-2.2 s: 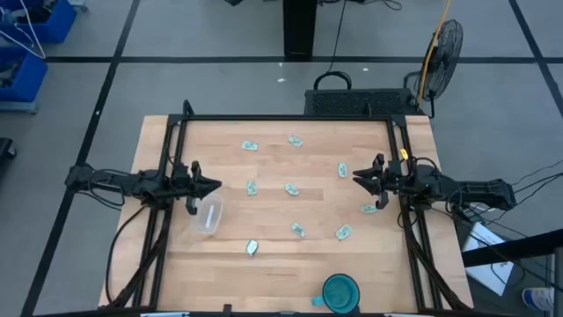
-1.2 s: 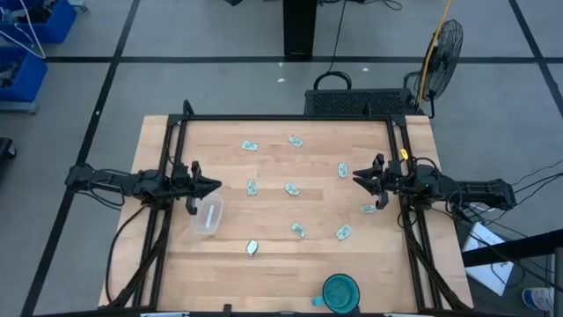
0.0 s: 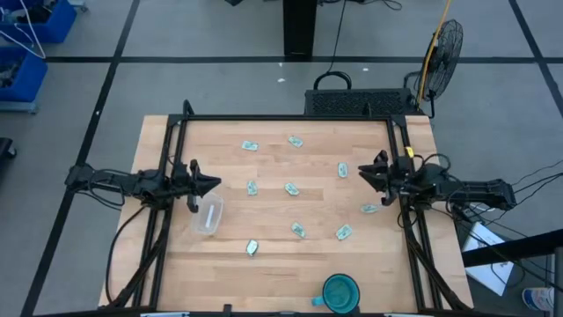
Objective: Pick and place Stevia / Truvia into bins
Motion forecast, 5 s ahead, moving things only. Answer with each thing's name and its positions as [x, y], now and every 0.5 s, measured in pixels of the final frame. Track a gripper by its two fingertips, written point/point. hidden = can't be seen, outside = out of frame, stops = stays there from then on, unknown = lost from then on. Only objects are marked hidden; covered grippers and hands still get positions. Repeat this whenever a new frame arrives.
robot's left gripper: [221, 180]/[221, 181] [205, 154]/[205, 155] [196, 111]/[197, 113] [199, 109]/[200, 110] [212, 103]/[218, 107] [213, 99]/[218, 102] [212, 98]/[217, 101] [212, 98]/[217, 100] [220, 105]/[225, 108] [251, 133]/[255, 137] [253, 128]/[257, 131]
robot's right gripper: [357, 175]/[356, 170] [368, 149]/[367, 145] [328, 145]/[332, 140] [343, 163]/[347, 160] [343, 160]/[349, 158] [344, 165]/[350, 162] [344, 167]/[348, 165] [344, 168]/[348, 166] [335, 157]/[336, 157] [335, 160]/[336, 158] [340, 170]/[344, 165]

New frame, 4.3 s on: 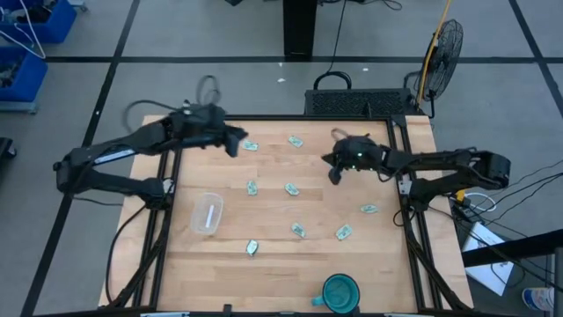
green sweetener packet: hidden [339, 166] [337, 166] [338, 164] [337, 163] [337, 163] [329, 162] [322, 165] [320, 172] stops
robot's left gripper: [245, 130]/[249, 134] [253, 128]/[257, 132] [253, 128]/[257, 131] [253, 128]/[257, 131] [254, 131]/[258, 134] [254, 130]/[258, 134] [254, 130]/[258, 134] [271, 147]/[273, 153] [297, 164]/[298, 171] [298, 170]/[301, 178] [299, 169]/[301, 177]
robot's right gripper: [322, 158]/[322, 158] [342, 171]/[346, 166] [343, 173]/[347, 168] [342, 168]/[346, 164] [341, 164]/[345, 162] [339, 164]/[343, 162] [335, 161]/[335, 161] [310, 154]/[311, 154] [310, 157]/[310, 157] [324, 167]/[325, 165] [324, 173]/[328, 169]

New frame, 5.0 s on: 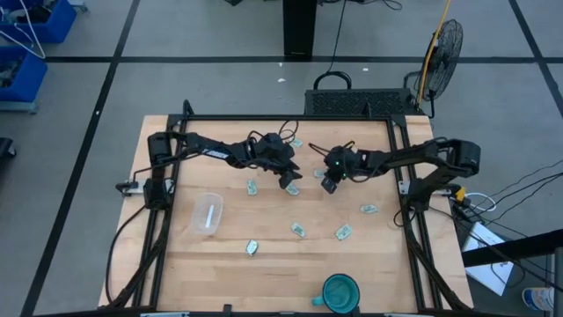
green sweetener packet: [321, 174] [319, 173] hidden hidden hidden hidden hidden hidden hidden [211, 211] [211, 211]
robot's left gripper: [299, 169]/[301, 177] [300, 168]/[302, 176] [303, 172]/[303, 181] [300, 178]/[301, 182] [301, 180]/[301, 180] [268, 184]/[268, 184] [197, 196]/[198, 196] [209, 209]/[209, 209] [208, 208]/[212, 212] [228, 190]/[231, 196] [241, 175]/[245, 180]
robot's right gripper: [324, 173]/[328, 169] [322, 171]/[322, 171] [305, 172]/[305, 172] [302, 171]/[302, 171] [302, 176]/[302, 175] [299, 167]/[301, 163] [301, 163]/[303, 158] [302, 160]/[304, 156] [310, 171]/[311, 164] [352, 198]/[352, 191] [360, 205]/[361, 199]

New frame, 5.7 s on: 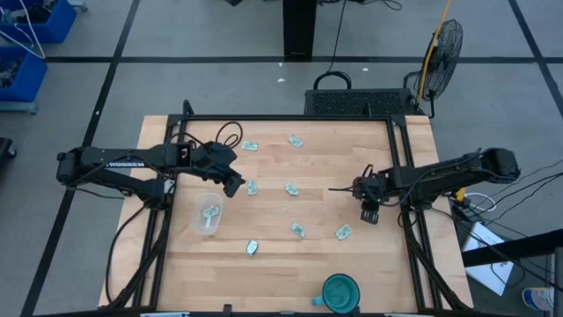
green sweetener packet: hidden hidden [303, 154] [281, 143] [275, 145] [275, 144] [274, 144] [264, 145] hidden hidden hidden
robot's left gripper: [242, 176]/[245, 181] [246, 171]/[250, 176] [261, 141]/[265, 146] [273, 147]/[277, 152] [273, 143]/[277, 149] [279, 143]/[283, 149] [281, 146]/[281, 147] [274, 145]/[274, 145] [210, 191]/[210, 191] [205, 208]/[205, 208] [206, 205]/[207, 208]
robot's right gripper: [362, 208]/[364, 204] [336, 206]/[336, 206] [310, 136]/[310, 136] [279, 143]/[279, 143] [277, 145]/[277, 145] [277, 144]/[277, 144] [277, 144]/[277, 144] [276, 144]/[278, 138] [280, 135]/[282, 129] stops

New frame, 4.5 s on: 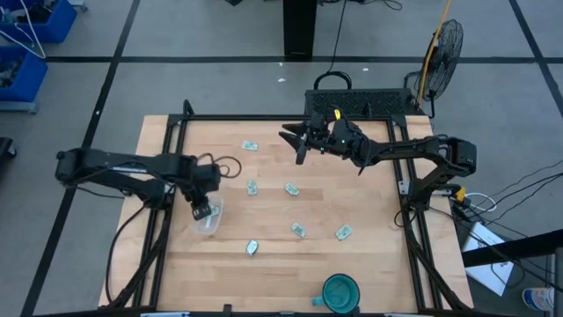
robot's left gripper: [205, 208]/[205, 208] [206, 205]/[207, 208] [202, 202]/[203, 204] [222, 165]/[224, 169] [244, 146]/[247, 150] [242, 137]/[246, 140] [242, 135]/[246, 137] [242, 143]/[246, 145] [246, 143]/[247, 144] [242, 142]/[242, 142] [244, 148]/[247, 151]

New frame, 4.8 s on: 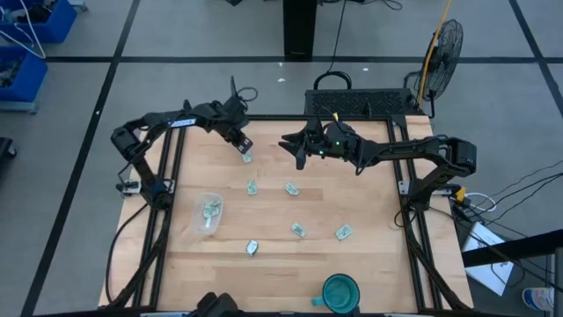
green sweetener packet: [246, 155] hidden hidden hidden hidden hidden [209, 220] stops
robot's left gripper: [243, 143]/[243, 144] [241, 147]/[247, 152] [246, 152]/[246, 152] [222, 170]/[222, 170] [202, 204]/[202, 204] [205, 212]/[206, 212] [203, 211]/[208, 214] [222, 180]/[228, 183] [233, 158]/[238, 160] stops
robot's right gripper: [280, 142]/[283, 137] [280, 142]/[283, 138] [281, 144]/[283, 139] [281, 144]/[284, 140] [281, 144]/[284, 139] [283, 141]/[286, 136] [284, 144]/[287, 139] [286, 141]/[289, 134] [294, 139]/[299, 133] [290, 138]/[296, 133] [291, 142]/[296, 136]

